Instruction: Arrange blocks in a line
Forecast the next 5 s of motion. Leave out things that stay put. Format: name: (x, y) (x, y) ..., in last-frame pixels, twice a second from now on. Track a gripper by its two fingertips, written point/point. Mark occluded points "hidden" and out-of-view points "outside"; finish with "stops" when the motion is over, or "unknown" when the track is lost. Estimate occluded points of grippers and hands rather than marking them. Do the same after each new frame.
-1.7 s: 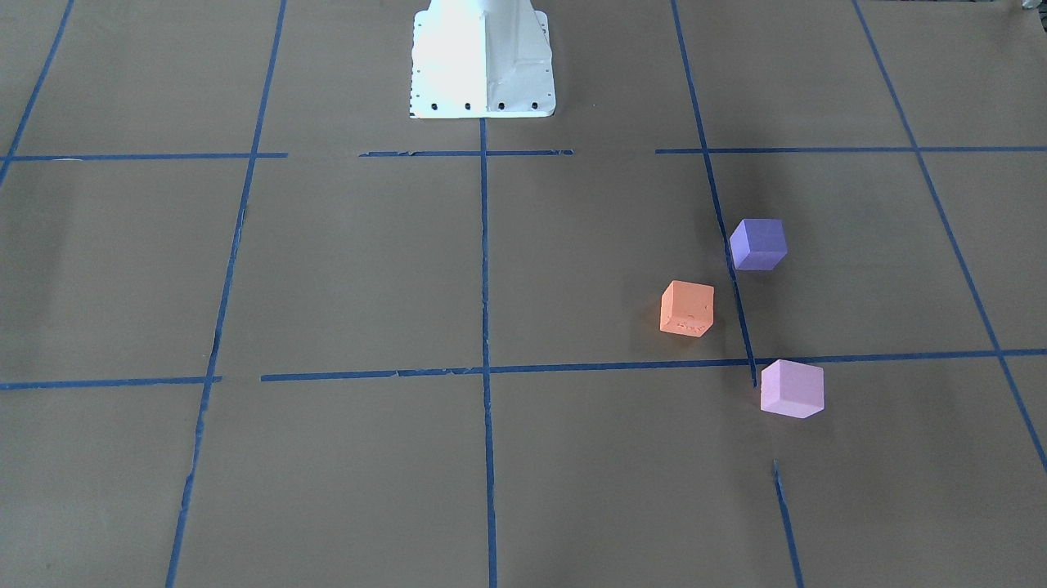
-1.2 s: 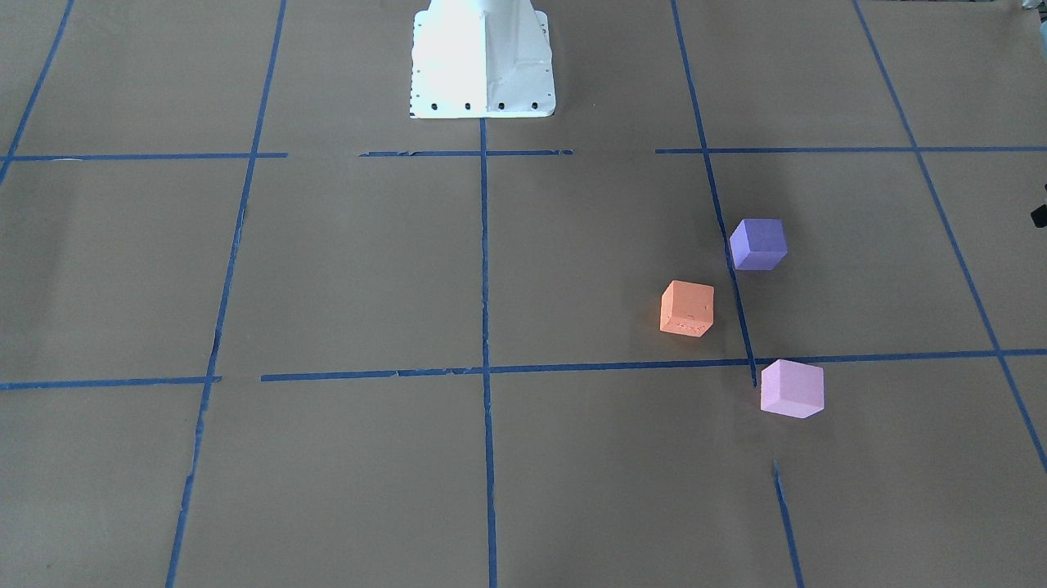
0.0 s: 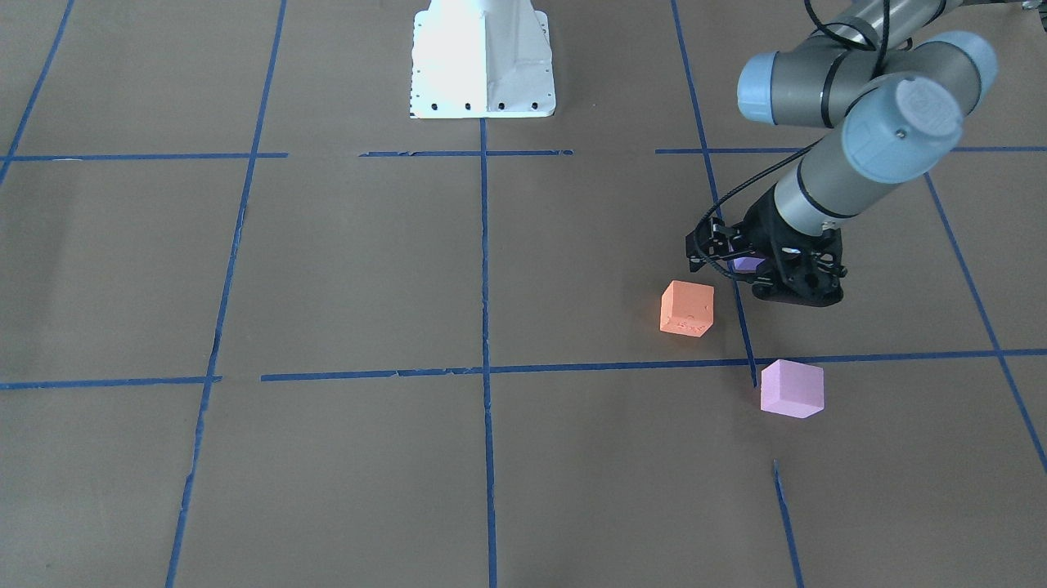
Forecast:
orange block: (687, 309) (687, 309) (687, 309) (687, 309) (687, 309) (687, 309) (707, 304) (767, 289) (826, 274) (855, 271) (836, 287)
robot's left gripper: (756, 274)/(695, 265) (727, 296)/(670, 288) (727, 309)/(671, 301) (720, 308)/(664, 299) (716, 308)/(661, 299) (715, 313)/(660, 303) (708, 314)/(665, 306) (732, 307)/(698, 301) (815, 269)/(774, 263) (878, 263)/(838, 259) (862, 290)/(824, 286)

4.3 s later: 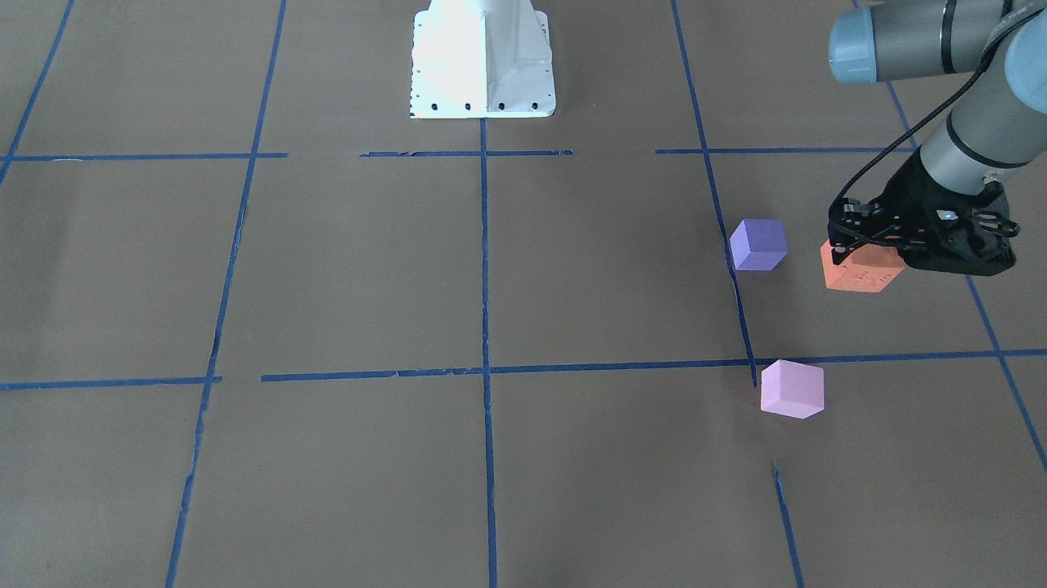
orange block: (862, 265) (843, 281) (823, 297) (799, 307) (786, 308) (774, 309) stops
robot's left gripper: (876, 264)/(834, 259) (871, 277)/(832, 274) (833, 298)/(797, 294) (816, 309)/(782, 304) (796, 312)/(764, 309) (788, 310)/(756, 306) (797, 311)/(751, 305) (800, 312)/(746, 304) (844, 308)/(786, 300) (1009, 281)/(938, 269) outside

